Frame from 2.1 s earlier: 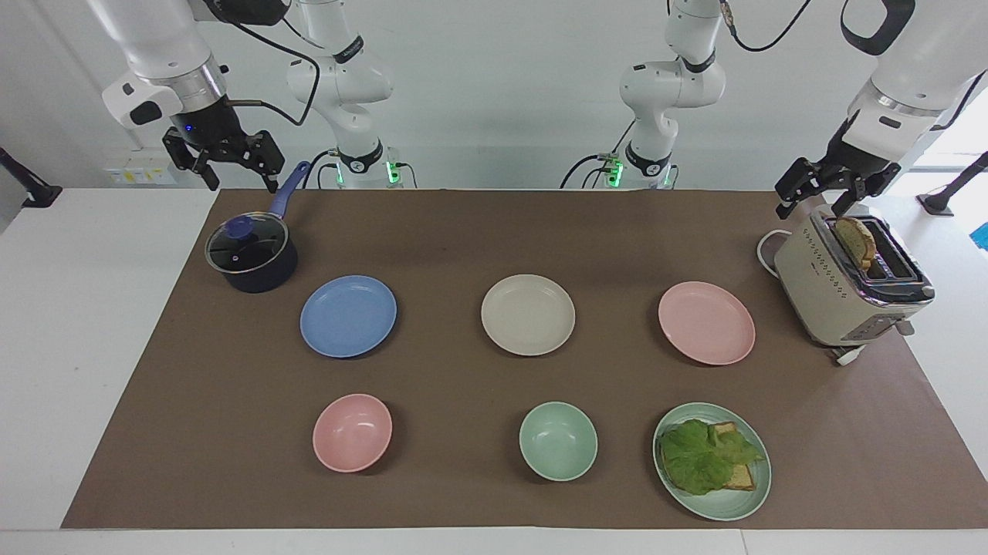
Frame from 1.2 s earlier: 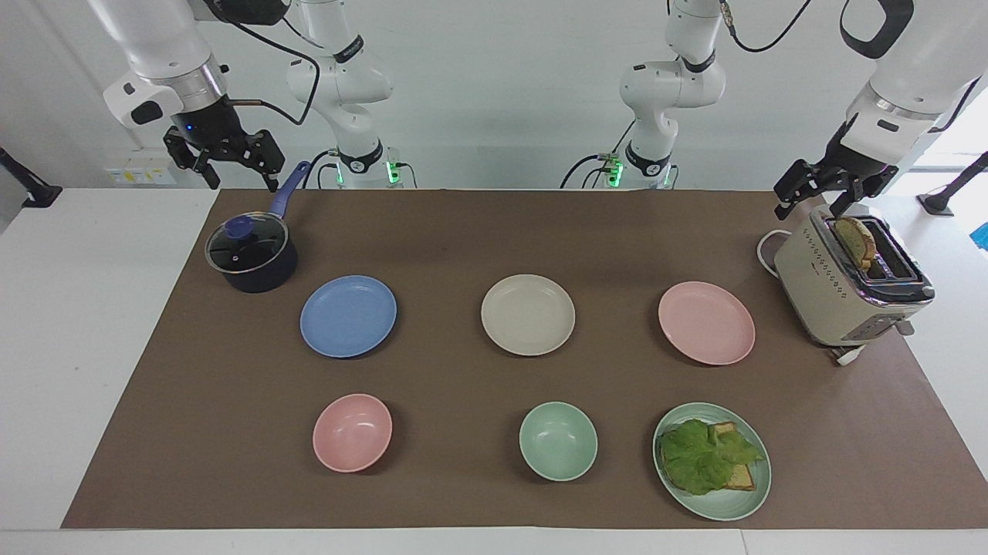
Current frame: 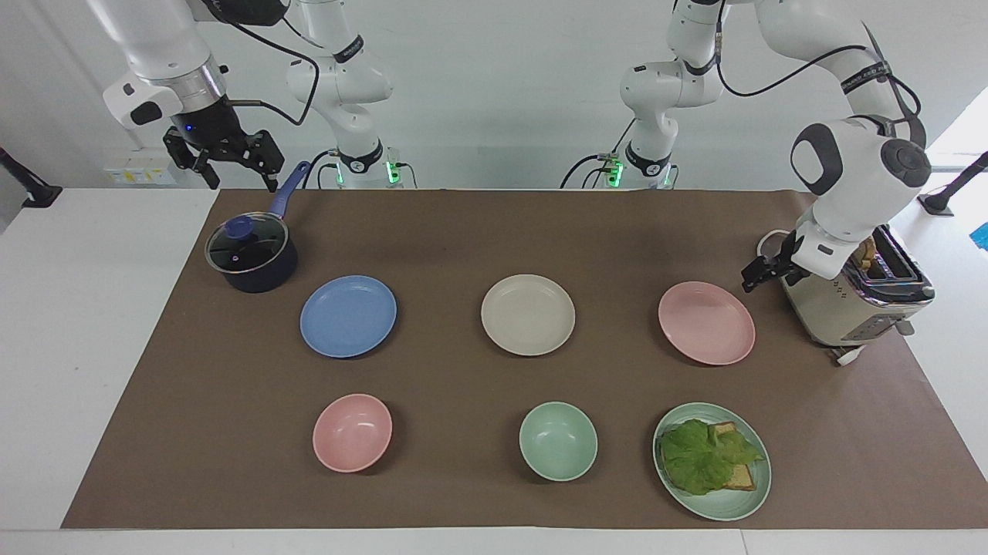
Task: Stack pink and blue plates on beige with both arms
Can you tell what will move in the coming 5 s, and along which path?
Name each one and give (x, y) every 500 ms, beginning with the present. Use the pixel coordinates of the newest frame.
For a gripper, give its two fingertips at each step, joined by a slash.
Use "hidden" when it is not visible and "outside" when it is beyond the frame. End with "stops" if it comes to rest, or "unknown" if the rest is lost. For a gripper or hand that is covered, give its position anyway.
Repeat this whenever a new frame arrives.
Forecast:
pink plate: (706, 322) (706, 322) (706, 322) (704, 322) (695, 319) (666, 311) (613, 298) (562, 294) (531, 301) (527, 310) (528, 313)
robot's left gripper: (749, 289)/(789, 282) (734, 308)/(772, 301) (721, 312)/(758, 305) (730, 312)/(741, 310) (732, 310)/(738, 309) (716, 299)/(718, 299) (661, 291)/(664, 291) (602, 287)/(604, 287) (576, 297)/(578, 297) (566, 302)/(573, 303) (557, 300)/(592, 303)
robot's right gripper: (217, 184)/(271, 187) (218, 184)/(272, 187) (218, 184)/(272, 187) (218, 184)/(272, 187) (218, 184)/(272, 187) (217, 184)/(271, 187) (213, 187)/(266, 190) (229, 228)/(281, 231) (248, 282)/(297, 283) (268, 303)/(314, 303) (287, 316)/(329, 313)

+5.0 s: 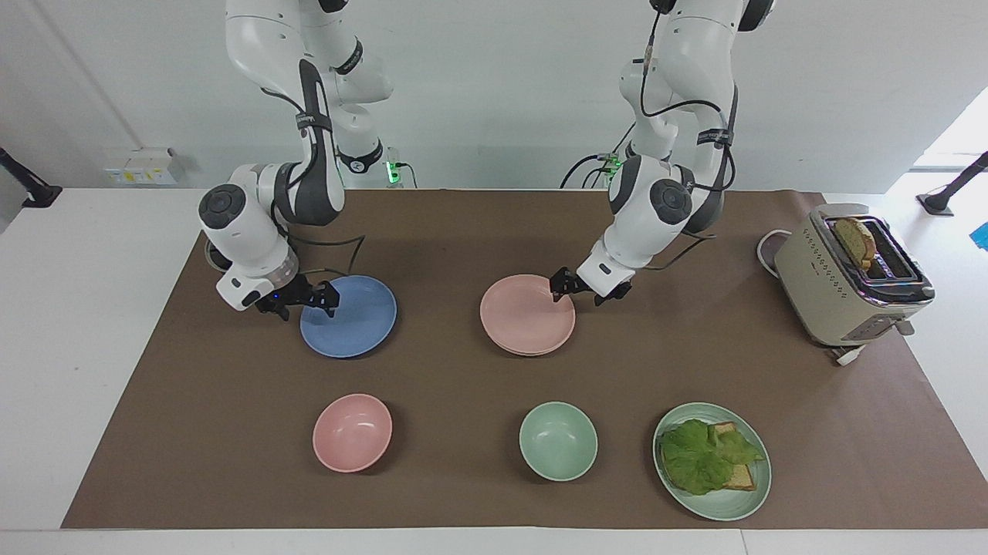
blue plate: (347, 316) (347, 316) (350, 317) (358, 319) (370, 311) (414, 304) (456, 306) (509, 311) (517, 304) (518, 304) (528, 302)
robot's left gripper: (557, 300)/(595, 303) (644, 324)/(684, 323) (720, 316)/(764, 315) (759, 279)/(808, 277) (776, 239)/(829, 236) stops
robot's right gripper: (289, 318)/(331, 315) (292, 325)/(331, 320) (305, 326)/(323, 323) (309, 322)/(311, 321) (318, 310)/(320, 310) (389, 308)/(392, 307) (456, 312)/(458, 311) (461, 314)/(463, 313) (470, 309)/(472, 308) (481, 306)/(483, 305) (481, 309)/(483, 309)

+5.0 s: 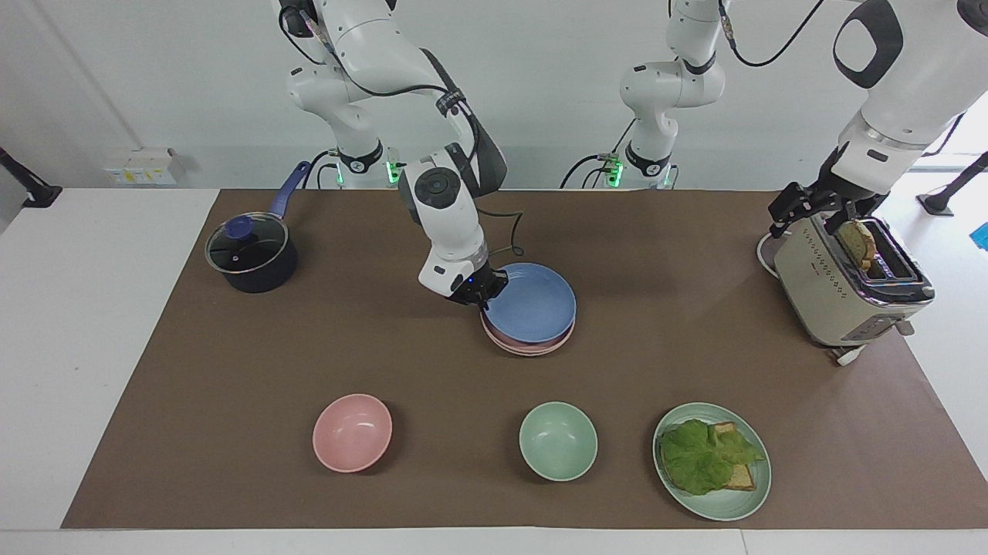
robot's right gripper: (481, 308)/(483, 308) (473, 317)/(475, 316) (478, 315)/(480, 314) (469, 317)/(493, 310) (390, 319)/(436, 312) (333, 294)/(384, 294) (273, 235)/(327, 240) (218, 191)/(270, 202) (209, 195)/(263, 202) stops

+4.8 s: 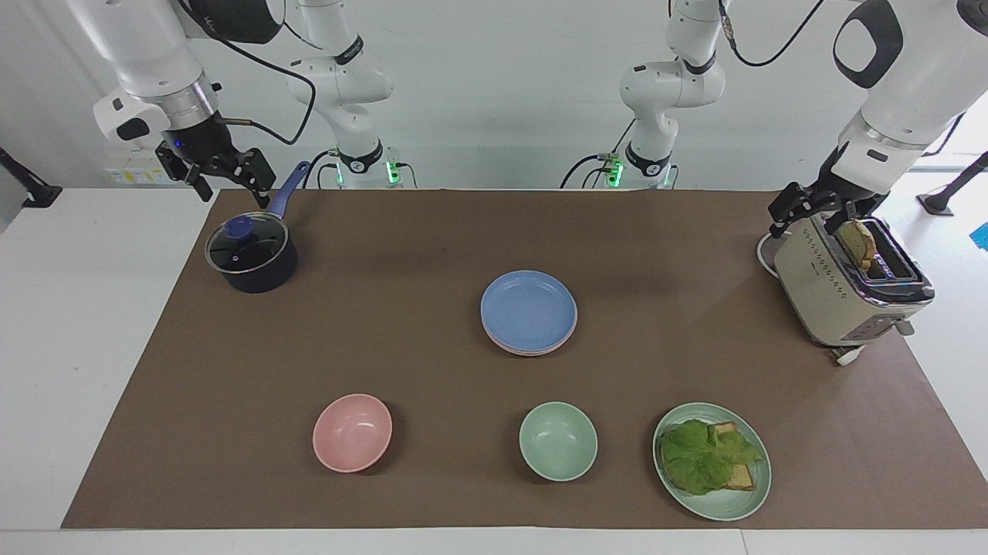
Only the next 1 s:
robot's right gripper: (210, 197)/(263, 203) (207, 190)/(260, 197) (217, 167)/(271, 172)

